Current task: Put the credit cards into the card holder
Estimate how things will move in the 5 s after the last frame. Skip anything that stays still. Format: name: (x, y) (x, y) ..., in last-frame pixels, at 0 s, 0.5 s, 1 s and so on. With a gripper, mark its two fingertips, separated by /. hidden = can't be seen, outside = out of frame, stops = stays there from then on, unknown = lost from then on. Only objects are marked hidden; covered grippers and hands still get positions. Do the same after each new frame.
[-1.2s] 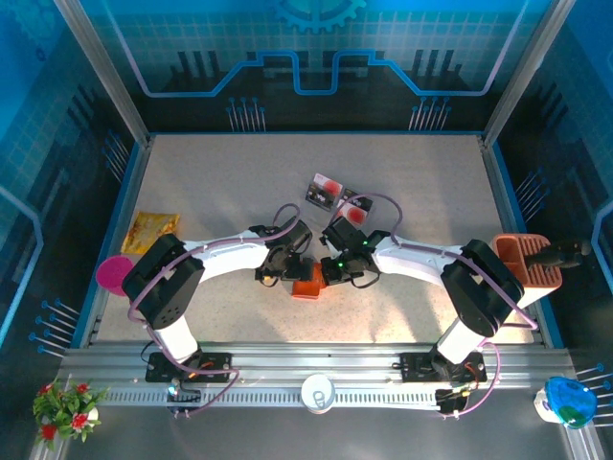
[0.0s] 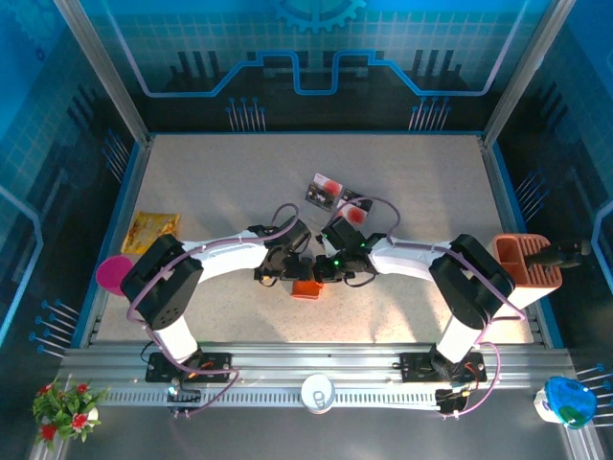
robot's left gripper: (270, 274)/(302, 276) (264, 277)/(297, 278) (264, 279)/(297, 280) (264, 279)/(297, 280) (264, 279)/(297, 280) (264, 279)/(297, 280) (264, 279)/(297, 280) (263, 275)/(296, 275) (222, 229)/(257, 221) (194, 214)/(231, 208) (188, 224)/(221, 219)
robot's right gripper: (317, 278)/(317, 278) (315, 277)/(315, 277) (315, 278)/(315, 278) (315, 280)/(316, 279) (313, 279)/(314, 279) (312, 279)/(313, 279) (322, 272)/(327, 271) (328, 278)/(340, 275) (357, 237)/(389, 237) (390, 217)/(424, 220) (400, 218)/(434, 217)

